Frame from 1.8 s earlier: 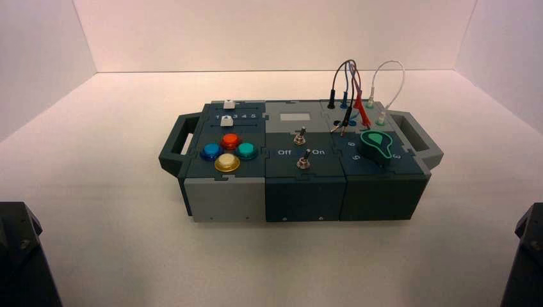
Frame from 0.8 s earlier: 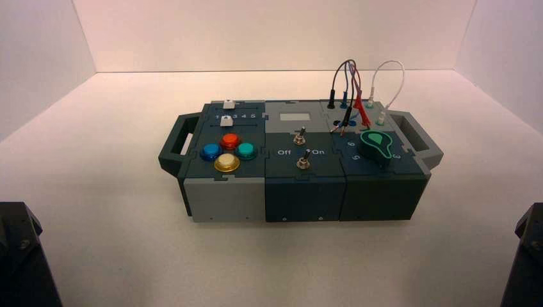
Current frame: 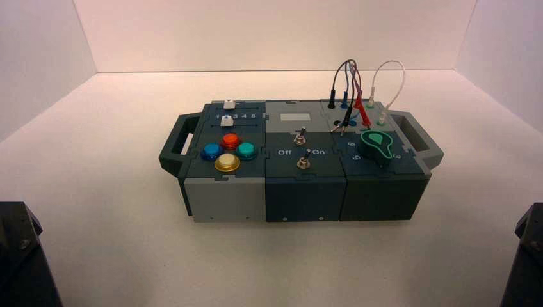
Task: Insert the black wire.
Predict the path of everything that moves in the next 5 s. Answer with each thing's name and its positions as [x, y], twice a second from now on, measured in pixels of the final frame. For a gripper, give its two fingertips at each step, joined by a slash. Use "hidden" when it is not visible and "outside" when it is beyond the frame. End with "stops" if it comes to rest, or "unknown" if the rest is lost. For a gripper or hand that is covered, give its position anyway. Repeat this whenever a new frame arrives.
robot's left gripper: outside [189, 2]/[189, 2] [229, 40]/[230, 40] [245, 64]/[245, 64] [259, 78]/[259, 78] [276, 95]/[276, 95] [277, 93]/[277, 93] [284, 88]/[284, 88] [294, 85]/[294, 85] [294, 85]/[295, 85] [297, 89]/[297, 89]
robot's right gripper: outside outside/[445, 13] [367, 28]/[427, 38] [353, 55]/[413, 68] [343, 75]/[403, 87] [341, 76]/[400, 87] [341, 75]/[400, 86] [341, 72]/[401, 84] [340, 72]/[401, 85] [341, 79]/[402, 92] [338, 81]/[398, 95]

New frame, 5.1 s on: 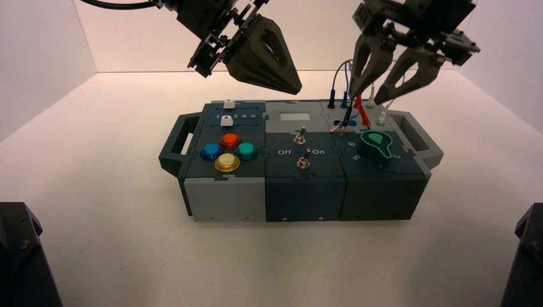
robot's right gripper: [337, 85]/[397, 99] [332, 92]/[393, 107] [326, 97]/[387, 113] [322, 94]/[383, 111] [320, 96]/[380, 112] [320, 96]/[380, 112] [319, 96]/[379, 112] [326, 101]/[371, 112] [327, 101]/[370, 112] [330, 103]/[369, 112] [334, 104]/[365, 112]

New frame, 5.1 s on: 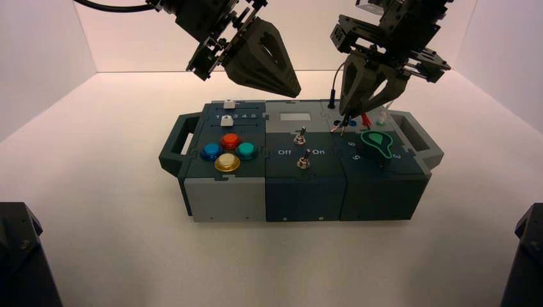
black wire plug: [346, 118] [346, 118] [345, 119] [345, 98] [343, 95] [344, 93] [345, 91] [344, 95] [335, 94] [335, 107] [345, 112]
robot's left gripper: [297, 93]/[297, 92] [297, 93]/[297, 92] [297, 93]/[297, 93] [297, 93]/[297, 93] [283, 107]/[283, 107] [294, 97]/[295, 97] [290, 95]/[291, 95] [278, 102]/[278, 102] [287, 98]/[288, 98] stops
robot's right gripper: [334, 104]/[364, 111] [337, 113]/[361, 118] [337, 113]/[358, 118] [342, 89]/[352, 92] [344, 86]/[353, 87] [343, 86]/[352, 86] [345, 83]/[354, 83] [346, 91]/[355, 90] [339, 92]/[348, 91] [330, 105]/[339, 104] [353, 101]/[362, 99]

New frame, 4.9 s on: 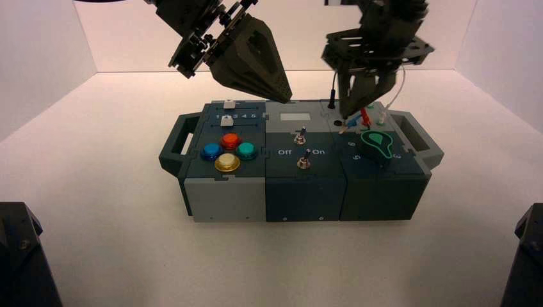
robot's left gripper: [287, 100]/[288, 99] [287, 100]/[287, 100] [287, 102]/[287, 102] [287, 102]/[287, 102] [287, 103]/[288, 103] [287, 103]/[288, 103] [286, 110]/[287, 110] [281, 106]/[281, 106] [278, 102]/[279, 102] [279, 94]/[280, 94] [278, 93]/[278, 92]
robot's right gripper: [345, 108]/[353, 106] [349, 94]/[358, 93] [342, 104]/[351, 103] [336, 100]/[344, 99] [337, 102]/[346, 101] [337, 108]/[345, 106] stops

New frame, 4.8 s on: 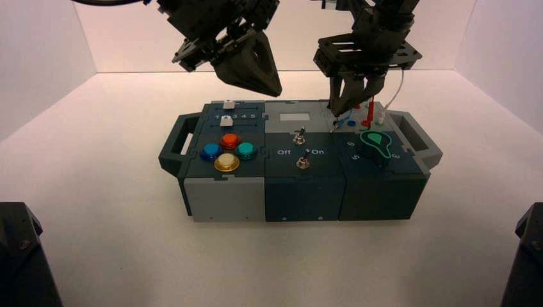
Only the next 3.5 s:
robot's right gripper: [334, 111]/[343, 109] [334, 112]/[343, 110] [334, 114]/[343, 113] [337, 115]/[345, 113] [339, 121]/[348, 119] [339, 123]/[348, 121] [331, 128]/[369, 121] [345, 100]/[390, 93]

